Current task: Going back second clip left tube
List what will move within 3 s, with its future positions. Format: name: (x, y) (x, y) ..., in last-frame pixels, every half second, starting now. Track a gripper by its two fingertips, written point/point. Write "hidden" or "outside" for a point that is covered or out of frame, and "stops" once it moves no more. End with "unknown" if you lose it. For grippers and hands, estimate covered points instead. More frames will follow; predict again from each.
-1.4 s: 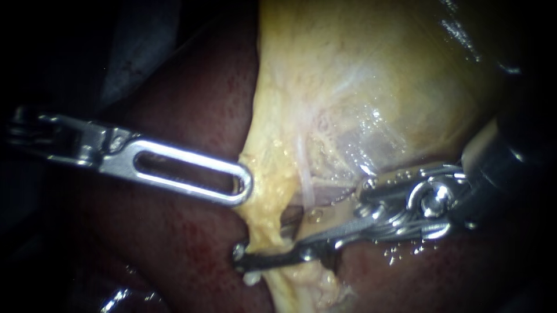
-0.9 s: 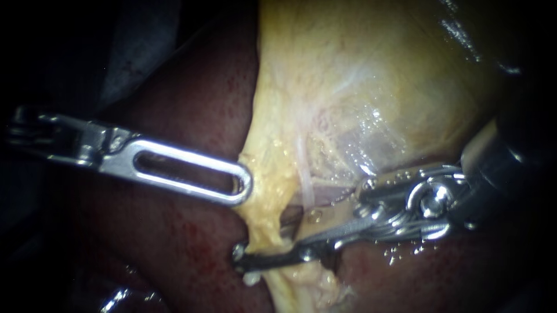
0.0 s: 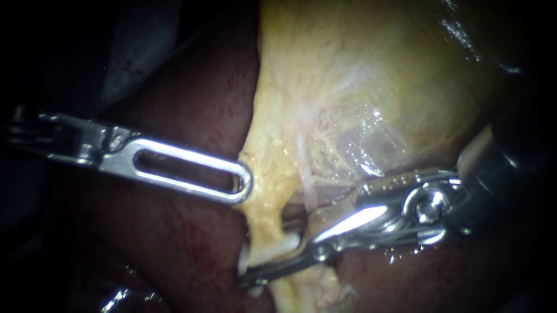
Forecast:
white surgical clip: (269, 252) (268, 251) (268, 250) (267, 250) (269, 249) (281, 243) (296, 253)
white surgical clip: (277, 272) (276, 269) (276, 266) (276, 263) (277, 263) (288, 259) (299, 268)
thick yellow tube (cystic duct): (268, 229) (268, 227) (267, 226) (267, 225) (269, 224) (282, 219) (302, 225)
thin pink tube (cystic artery): (310, 199) (310, 198) (310, 197) (310, 197) (312, 196) (323, 192) (332, 198)
left gripper: (252, 187)/(246, 183) (251, 186)/(245, 182) (250, 184)/(244, 181) (249, 183)/(244, 180) (251, 182)/(245, 178) (271, 173)/(265, 170) (301, 183)/(295, 181)
right gripper: (243, 283)/(251, 243) (276, 263)/(285, 219) (310, 243)/(318, 194) (351, 221)/(358, 169) (410, 192)/(412, 137) (409, 198)/(412, 143) (408, 199)/(411, 143)

